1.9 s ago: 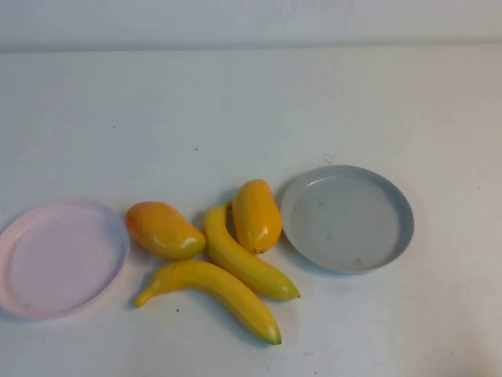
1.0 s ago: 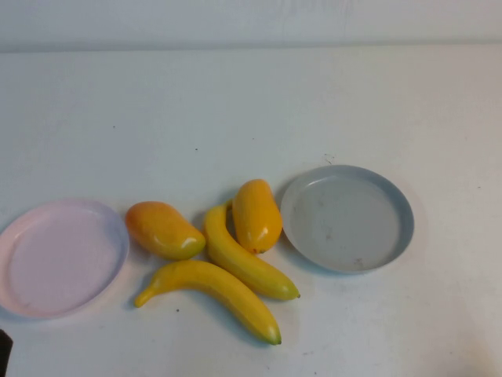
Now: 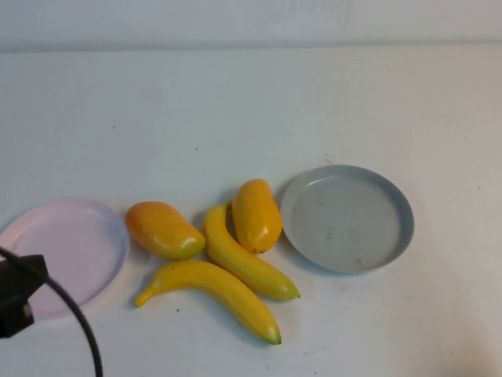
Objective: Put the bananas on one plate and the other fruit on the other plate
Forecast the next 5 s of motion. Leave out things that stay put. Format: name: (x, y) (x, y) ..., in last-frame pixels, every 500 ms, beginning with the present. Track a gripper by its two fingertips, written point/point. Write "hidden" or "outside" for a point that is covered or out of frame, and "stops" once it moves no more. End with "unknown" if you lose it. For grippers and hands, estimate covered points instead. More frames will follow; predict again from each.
orange mango with green tip: (165, 230) (165, 230) (165, 230) (165, 230) (165, 230) (171, 229) (181, 223) (190, 222) (198, 222) (198, 207) (174, 179)
yellow mango: (256, 216) (256, 216) (256, 216) (256, 216) (256, 216) (257, 216) (259, 215) (264, 213) (271, 212) stops
shorter yellow banana: (243, 259) (243, 259) (243, 259) (243, 259) (243, 259) (244, 260) (246, 261) (253, 261) (258, 261) stops
gray plate: (347, 219) (347, 219) (347, 219) (347, 219) (347, 219) (348, 219) (350, 218) (355, 218) (360, 217) stops
robot's left gripper: (34, 269)/(34, 269) (55, 228)/(55, 228) (127, 210)/(127, 210) (152, 185)/(149, 218) (155, 180)/(146, 226) (160, 184)/(146, 230) (170, 194)/(154, 239) (179, 197)/(169, 242) (186, 197)/(178, 242) (182, 200)/(178, 231) (137, 159)/(148, 193)

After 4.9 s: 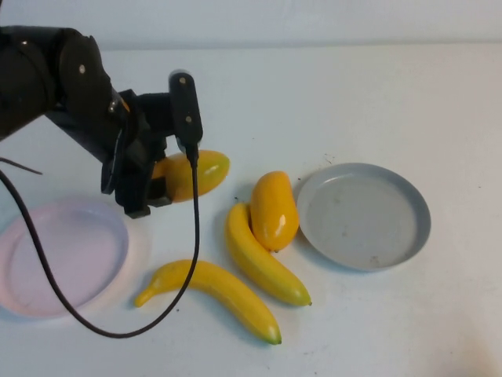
orange mango with green tip: (188, 176) (119, 193) (72, 226) (75, 254) (91, 244) (97, 245) stops
yellow mango: (275, 211) (275, 211) (275, 211) (275, 211) (275, 211) (275, 211) (275, 211) (266, 204) (255, 195) (205, 178) (95, 174)
shorter yellow banana: (260, 260) (260, 260) (260, 260) (260, 260) (260, 260) (260, 260) (260, 260) (256, 260) (250, 260) stops
robot's left gripper: (158, 163)/(163, 197) (72, 203)/(103, 224) (31, 235)/(69, 245) (32, 272)/(74, 283) (32, 232)/(90, 243) (212, 200)/(259, 220) (253, 178)/(299, 194) (244, 189)/(287, 205) (232, 195)/(271, 208) (216, 149)/(255, 164) (57, 172)/(109, 185)

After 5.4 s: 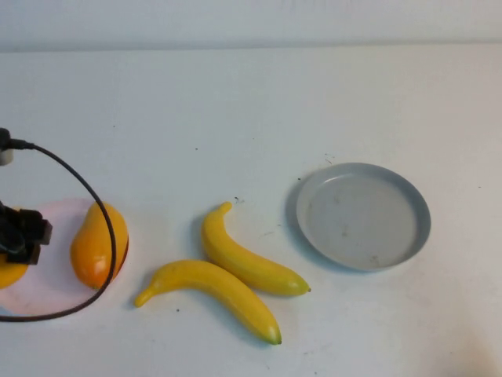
yellow mango: (6, 247) (28, 252) (38, 254) stops
robot's left gripper: outside/(26, 256) outside/(51, 264) outside/(33, 225) outside outside outside outside outside stops

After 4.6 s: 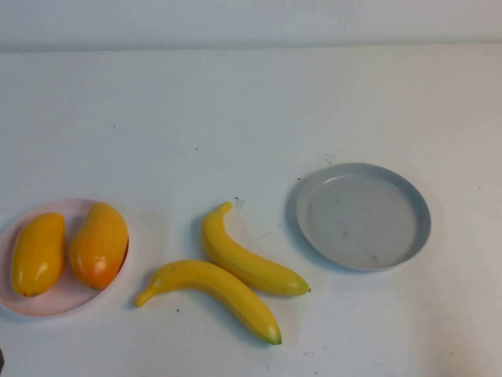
shorter yellow banana: (246, 260) (246, 260) (246, 260) (246, 260) (246, 260) (249, 259) (255, 211) (314, 192) (387, 198) (373, 210) (370, 211)
robot's right gripper: outside outside (457, 258)/(457, 258) (294, 288)/(297, 285) (250, 273)/(265, 255) (255, 284)/(269, 265) (251, 257)/(266, 241) (343, 171)/(365, 163) (375, 216)/(397, 214) (362, 218)/(390, 216) (276, 210)/(302, 204)

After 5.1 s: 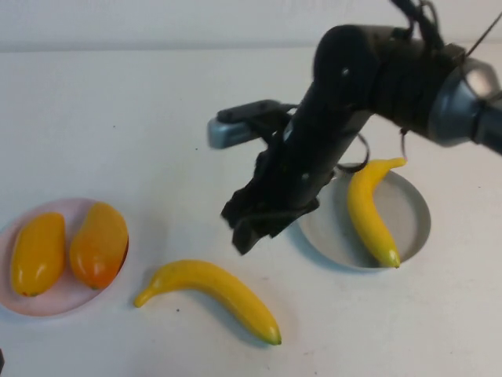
longer yellow banana: (215, 291) (214, 291) (220, 282) (259, 222) (302, 180) (328, 181) (334, 193) (333, 200) (333, 206) stops
robot's right gripper: (243, 243)/(268, 231) (224, 306)/(242, 282) (228, 317)/(245, 294) (245, 270)/(265, 255) (323, 192)/(346, 191) (339, 214)/(362, 212) (340, 222)/(363, 219) (340, 222)/(369, 218) (345, 190)/(359, 189) (420, 227)/(421, 226) (475, 258)/(476, 258)

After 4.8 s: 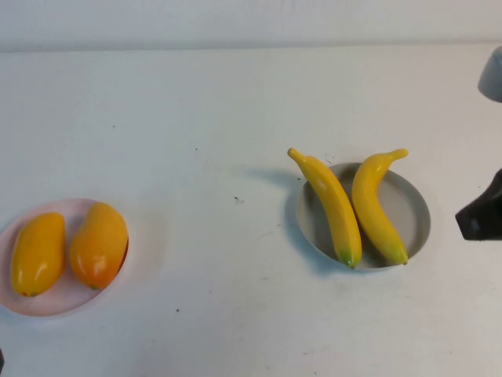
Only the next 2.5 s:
robot's right gripper: (469, 220)/(469, 220) outside outside outside outside outside

